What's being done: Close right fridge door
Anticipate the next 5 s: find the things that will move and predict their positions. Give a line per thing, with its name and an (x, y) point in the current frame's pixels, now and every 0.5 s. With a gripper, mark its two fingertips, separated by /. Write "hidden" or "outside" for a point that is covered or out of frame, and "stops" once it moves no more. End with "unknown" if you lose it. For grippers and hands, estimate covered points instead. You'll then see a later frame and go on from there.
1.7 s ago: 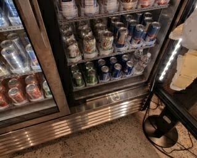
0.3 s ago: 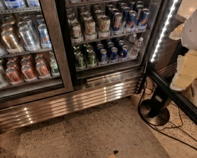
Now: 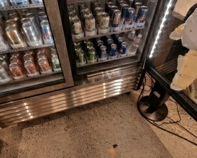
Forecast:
glass fridge door with steel frame: (176, 51) (151, 45) (127, 39) (101, 41) (102, 45) (81, 46) stops
robot gripper: (170, 37)/(172, 88) (170, 37)/(172, 88) (170, 37)/(171, 88) (170, 37)/(172, 88) (170, 37)/(171, 88) (172, 37)/(174, 87) (176, 36)/(180, 86) (184, 27)/(192, 72) (180, 17)/(187, 55) (176, 19)/(179, 45) (171, 20)/(172, 35)

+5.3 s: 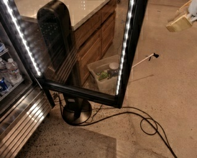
robot gripper: (168, 21)/(167, 28) (165, 28)/(164, 31) (162, 31)/(162, 35) (154, 30)/(154, 34) (147, 31)/(147, 35) (140, 31)/(141, 35) (134, 32)/(134, 35) (129, 32)/(130, 35) (129, 33)/(129, 36) (128, 34)/(128, 38) (127, 36)/(127, 39)

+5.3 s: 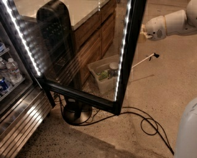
glass fridge door with steel frame: (80, 49) (80, 50) (79, 52) (79, 52) (78, 53) (77, 54) (77, 54) (75, 55) (74, 56) (70, 57) (58, 60)
robot gripper: (127, 37)/(127, 40) (122, 42)/(123, 46) (120, 44)/(120, 47) (105, 47)/(106, 51) (92, 48)/(93, 52) (83, 50)/(84, 54) (83, 48)/(84, 52) (82, 52)/(84, 56) (82, 53)/(84, 57) (80, 53)/(82, 57) (78, 55)/(80, 59)

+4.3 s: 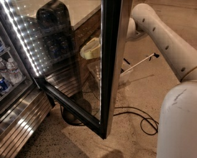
glass fridge door with steel frame: (74, 56) (62, 59) (50, 61) (46, 62) (60, 60) (67, 59) (91, 54) (91, 55) stops
robot gripper: (81, 52)/(82, 56) (79, 55)/(80, 59) (77, 57)/(78, 61) (76, 59)/(78, 63) (78, 61)/(79, 65) (77, 61)/(79, 65) (74, 60)/(76, 64) (74, 60)/(76, 64) (74, 60)/(76, 64) (74, 62)/(76, 66) (75, 66)/(77, 70)

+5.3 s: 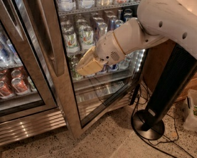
glass fridge door with steel frame: (92, 57) (103, 54) (105, 54) (104, 56) (104, 56) (104, 56) (104, 57) (104, 57) (104, 58) stops
robot gripper: (76, 68)/(78, 72) (79, 51)/(79, 54) (78, 45)/(78, 48) (78, 46)/(77, 49) (78, 45)/(78, 49) (76, 49)/(76, 52) (72, 56)/(72, 59) (70, 59)/(70, 62) (70, 61)/(69, 64) (69, 63)/(69, 66) (70, 65)/(69, 68)

